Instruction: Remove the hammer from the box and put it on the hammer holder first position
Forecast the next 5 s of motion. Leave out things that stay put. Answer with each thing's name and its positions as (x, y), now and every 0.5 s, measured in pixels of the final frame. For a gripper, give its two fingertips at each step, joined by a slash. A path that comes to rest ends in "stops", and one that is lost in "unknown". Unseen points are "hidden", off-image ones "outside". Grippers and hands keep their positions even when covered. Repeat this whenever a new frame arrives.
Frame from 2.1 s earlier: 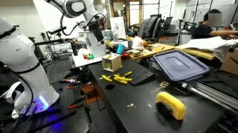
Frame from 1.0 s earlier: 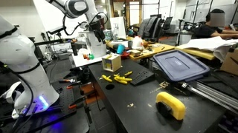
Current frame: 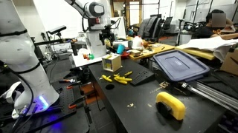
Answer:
gripper: (112, 46)/(104, 45) (116, 49)/(108, 48) (117, 51)/(109, 50) (114, 55)/(106, 53) (112, 55)/(105, 54) (113, 56)/(106, 55) (114, 56)/(107, 55) (114, 57)/(107, 56) (112, 58)/(108, 57) stops

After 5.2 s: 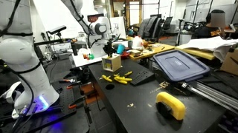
gripper: (112, 57)/(110, 57) (114, 54)/(108, 54) (114, 48)/(107, 48) stops

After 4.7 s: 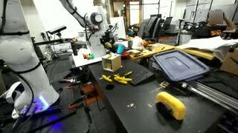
yellow T-handled hammer tool: (109, 59) (109, 59) (109, 59) (109, 59) (109, 59) (109, 59) (109, 59) (108, 58) (108, 56) (108, 52) (108, 48)
gripper: (113, 48)/(106, 48) (113, 49)/(106, 49) (113, 51)/(106, 51) (114, 54)/(107, 54) (113, 56)/(106, 55) (113, 56)/(106, 55) (111, 57)/(107, 56) (109, 57)/(108, 57) (109, 55)/(108, 54) (109, 50)/(107, 50) (108, 47)/(107, 47)

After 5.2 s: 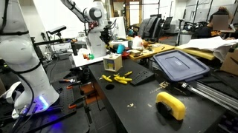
yellow T-handled hammer tool: (108, 47) (108, 48) (112, 48) (116, 49) (121, 52) (123, 54) (125, 56) (133, 60) (141, 65) (142, 67) (140, 67)
gripper: (109, 45)/(107, 45) (109, 46)/(108, 46) (113, 46)/(112, 46) (116, 48)/(116, 47) (122, 51)/(123, 50) (124, 52)/(125, 51) (125, 54)/(126, 53) (135, 58)/(136, 57) (142, 64)/(143, 63) (143, 66)/(144, 65) (140, 66)/(142, 65)

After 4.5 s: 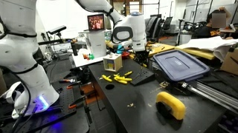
yellow T-handled hammer tool: (142, 67) (140, 67) (138, 67) (136, 67) (136, 69) (136, 70) (136, 72) (136, 71) (136, 71) (137, 70) (138, 71)
gripper: (142, 66)/(144, 65) (140, 66)/(142, 64) (136, 68)/(137, 66) (135, 66)/(137, 64) (135, 69)/(137, 67) (136, 69)/(137, 68) (136, 71)/(137, 69) (135, 71)/(137, 70) (135, 70)/(137, 68) (136, 69)/(137, 68) (138, 70)/(139, 69)

